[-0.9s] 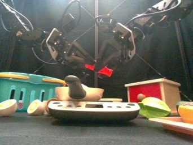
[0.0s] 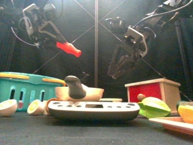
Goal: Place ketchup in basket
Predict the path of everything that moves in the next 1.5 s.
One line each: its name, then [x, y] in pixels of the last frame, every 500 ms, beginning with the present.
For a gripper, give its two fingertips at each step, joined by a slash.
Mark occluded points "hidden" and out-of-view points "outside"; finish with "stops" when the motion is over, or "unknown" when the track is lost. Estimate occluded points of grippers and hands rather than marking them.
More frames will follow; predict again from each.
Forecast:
red ketchup bottle: [69, 49] [49, 63] [43, 80] [38, 97]
left gripper: [65, 42]/[61, 48] [48, 58]/[44, 63] [45, 76]/[39, 77] [46, 85]/[37, 85]
right gripper: [109, 74]/[114, 78] [110, 78]/[115, 81] [109, 81]/[115, 84] [109, 81]/[115, 84]

